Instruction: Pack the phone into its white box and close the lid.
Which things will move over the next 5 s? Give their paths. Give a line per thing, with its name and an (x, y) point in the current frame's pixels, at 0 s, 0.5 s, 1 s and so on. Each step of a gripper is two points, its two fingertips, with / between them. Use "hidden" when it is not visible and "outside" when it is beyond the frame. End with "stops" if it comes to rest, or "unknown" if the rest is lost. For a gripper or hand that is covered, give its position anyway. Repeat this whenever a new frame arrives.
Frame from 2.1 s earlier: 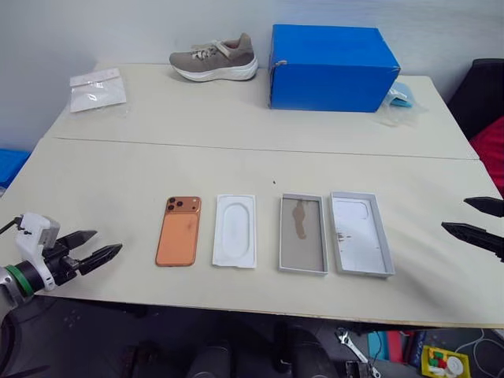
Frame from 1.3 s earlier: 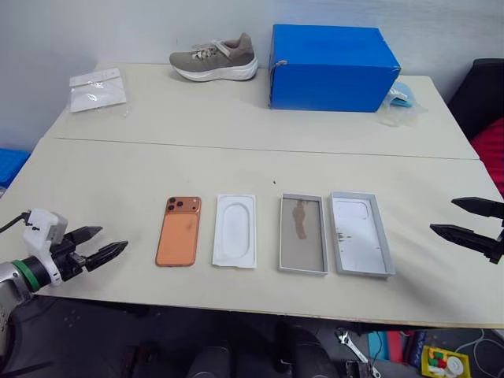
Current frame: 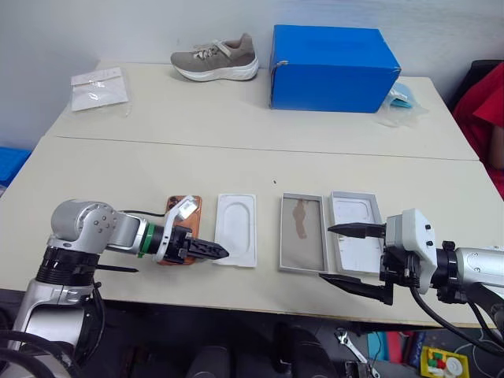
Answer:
white insert tray: (235, 231) (243, 231) (258, 232) (280, 211) (279, 199) (275, 198) (283, 205) (290, 213) (292, 227) (293, 240) (295, 247)
white box base with grey interior: (303, 234) (302, 234) (302, 234) (303, 234) (300, 234) (292, 235) (292, 239) stops
left gripper: (229, 254)/(223, 254) (231, 254)/(228, 255) (229, 241)/(227, 242) (250, 222)/(248, 224) (252, 212)/(250, 214) (249, 212)/(247, 213) (256, 218)/(254, 220) (263, 226)/(261, 228) (266, 239)/(264, 241) (270, 252)/(267, 254) (269, 246)/(266, 248)
right gripper: (328, 229)/(318, 275) (329, 228)/(319, 274) (330, 228)/(321, 273) (330, 233)/(320, 276) (306, 242)/(300, 276) (281, 266)/(280, 270) (286, 269)/(284, 280) (293, 269)/(290, 288) (311, 262)/(305, 291) (330, 255)/(319, 294) (331, 243)/(319, 286)

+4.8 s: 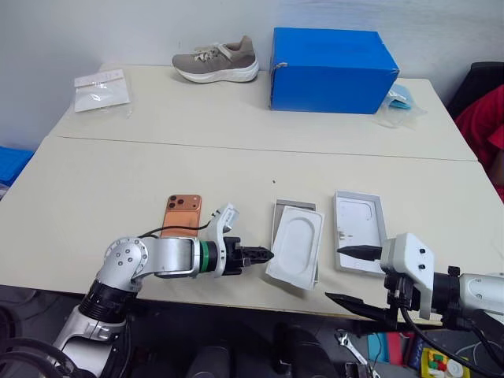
orange phone: (179, 231) (179, 231) (179, 231) (179, 231) (179, 231) (179, 231) (174, 231) (178, 229) (180, 230) (198, 230) (203, 229)
white box lid with phone picture: (361, 232) (361, 232) (363, 233) (365, 234) (365, 235) (366, 235) (359, 233) (364, 232) (364, 232) (370, 235) (372, 235)
left gripper: (274, 254)/(272, 256) (262, 233)/(257, 235) (251, 226)/(249, 229) (251, 225)/(251, 228) (254, 229)/(254, 231) (256, 228)/(256, 230) (184, 221)/(189, 228) (161, 232)/(160, 235) (174, 239)/(162, 240) (200, 235)/(184, 239) (200, 233)/(189, 237)
right gripper: (336, 250)/(324, 294) (322, 233)/(311, 274) (300, 226)/(297, 236) (283, 212)/(283, 214) (298, 230)/(298, 232) (302, 231)/(302, 233) (263, 221)/(263, 223) (229, 232)/(229, 234) (214, 238)/(214, 240) (217, 238)/(217, 240) (221, 235)/(221, 237)

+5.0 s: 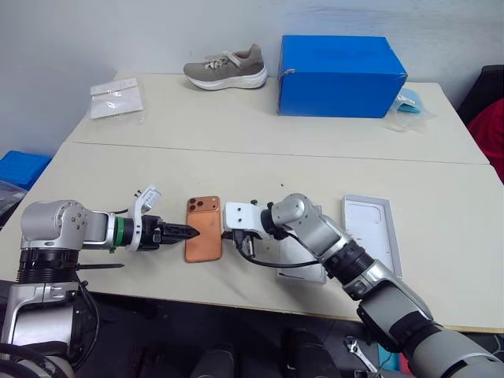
orange phone: (203, 229) (195, 222) (187, 221) (180, 219) (190, 218) (226, 223) (266, 230) (303, 237) (301, 237) stops
white insert tray: (302, 242) (296, 239) (291, 238) (291, 238) (296, 239) (301, 240) stops
white box base with grey interior: (302, 243) (296, 241) (291, 239) (291, 239) (296, 241) (302, 242) stops
white box lid with phone picture: (372, 235) (365, 233) (358, 231) (358, 231) (364, 233) (370, 236) stops
left gripper: (200, 233)/(189, 237) (224, 235)/(209, 239) (213, 235)/(200, 238) (196, 234)/(190, 237) (200, 238)/(195, 240) (234, 246)/(229, 248) (275, 252)/(270, 254) (313, 259)/(308, 260) (324, 253)/(309, 257) (332, 251)/(310, 256) (328, 261)/(304, 259)
right gripper: (221, 235)/(221, 237) (217, 235)/(217, 237) (213, 235)/(213, 238) (213, 235)/(213, 238) (246, 213)/(245, 224) (292, 209)/(287, 236) (320, 215)/(309, 250) (347, 221)/(329, 262) (349, 219)/(330, 259) (349, 220)/(329, 259) (346, 221)/(327, 261)

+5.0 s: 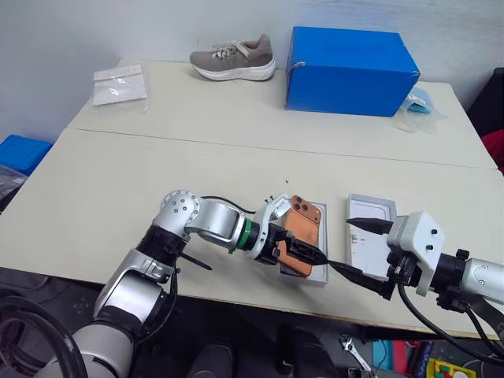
orange phone: (299, 235) (299, 232) (307, 235) (311, 238) stops
white box lid with phone picture: (373, 238) (373, 238) (373, 238) (373, 237) (369, 236) (368, 233) (367, 228) (354, 217) (285, 208) (270, 215) (269, 226)
left gripper: (328, 261)/(304, 259) (327, 261)/(300, 258) (326, 259)/(299, 256) (315, 247)/(294, 248) (273, 210)/(281, 225) (258, 203)/(263, 233) (257, 202)/(259, 236) (254, 206)/(253, 243) (243, 211)/(242, 247) (246, 212)/(244, 247) (252, 212)/(250, 247)
right gripper: (346, 221)/(327, 261) (346, 221)/(326, 261) (345, 222)/(326, 261) (345, 223)/(324, 261) (350, 222)/(327, 257) (357, 222)/(335, 246) (351, 224)/(340, 243) (334, 217)/(343, 234) (275, 203)/(279, 211) (275, 209)/(278, 215) (289, 220)/(293, 225)

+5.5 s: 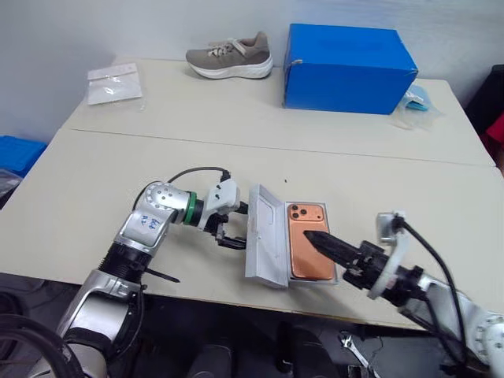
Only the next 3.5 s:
white box lid with phone picture: (267, 236) (288, 235) (303, 244) (309, 247) (315, 243) (317, 243) (314, 236) (313, 235)
left gripper: (258, 213)/(255, 246) (278, 224)/(278, 232) (299, 224)/(298, 227) (267, 235)/(266, 238) (282, 224)/(281, 226) (284, 217)/(283, 219) (297, 211)/(295, 214) (303, 210)/(301, 212)
right gripper: (303, 232)/(307, 235) (339, 259)/(337, 264) (345, 277)/(344, 280) (332, 293)/(332, 296) (324, 287)/(324, 290) (321, 292)/(321, 296) (317, 283)/(316, 286) (320, 255)/(320, 258)

